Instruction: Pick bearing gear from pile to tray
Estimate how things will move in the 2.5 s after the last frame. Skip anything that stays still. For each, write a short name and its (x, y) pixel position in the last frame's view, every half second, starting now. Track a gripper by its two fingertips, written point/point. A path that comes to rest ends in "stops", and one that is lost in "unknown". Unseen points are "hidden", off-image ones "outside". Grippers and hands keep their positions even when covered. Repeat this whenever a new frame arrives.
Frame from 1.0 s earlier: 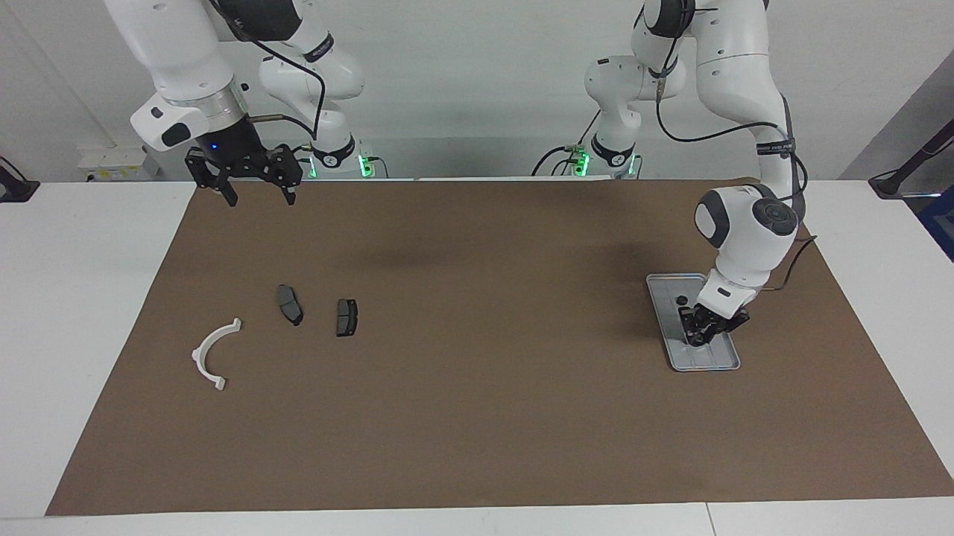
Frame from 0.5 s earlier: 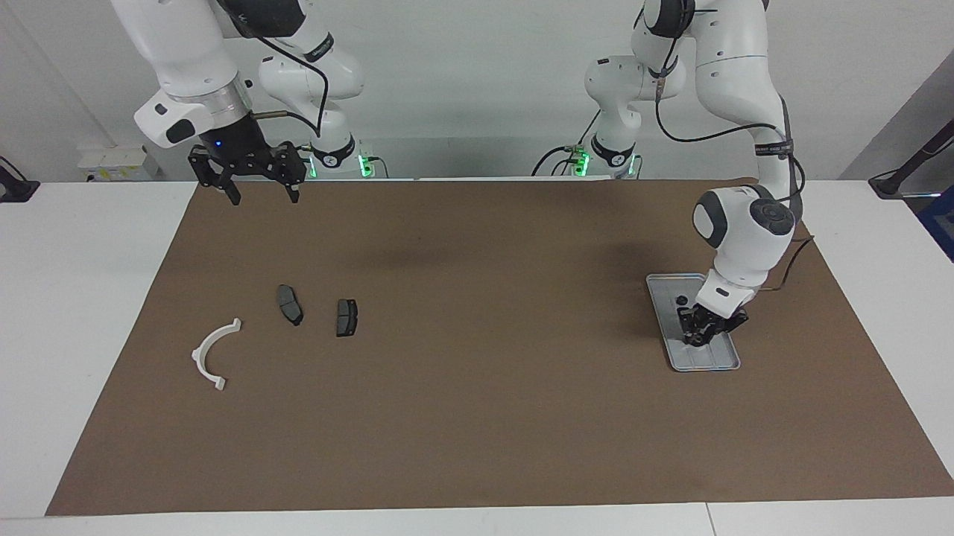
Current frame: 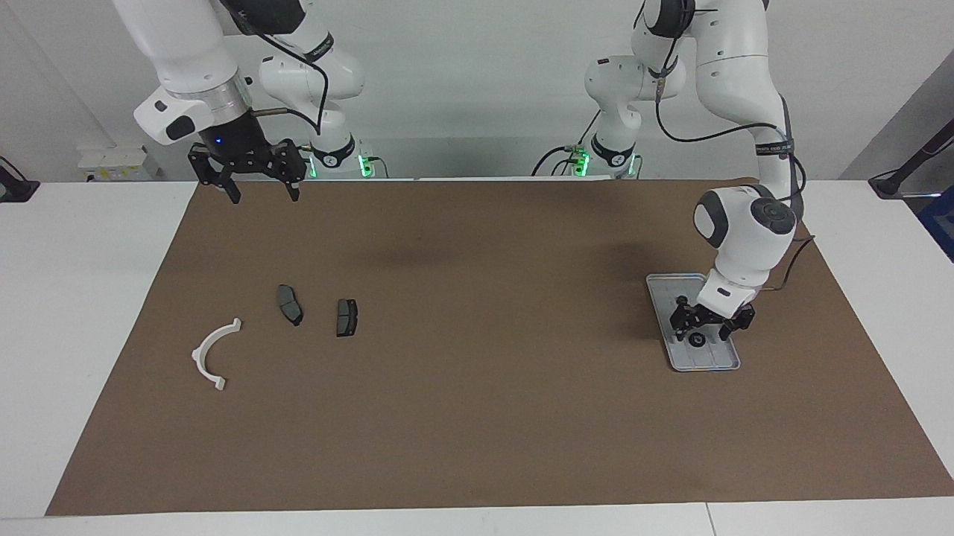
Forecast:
robot's left gripper: (682, 338)/(721, 337) (709, 331)/(747, 321) (705, 252)/(744, 241) (696, 211)/(743, 209) (692, 203)/(740, 203) (697, 199)/(746, 199)

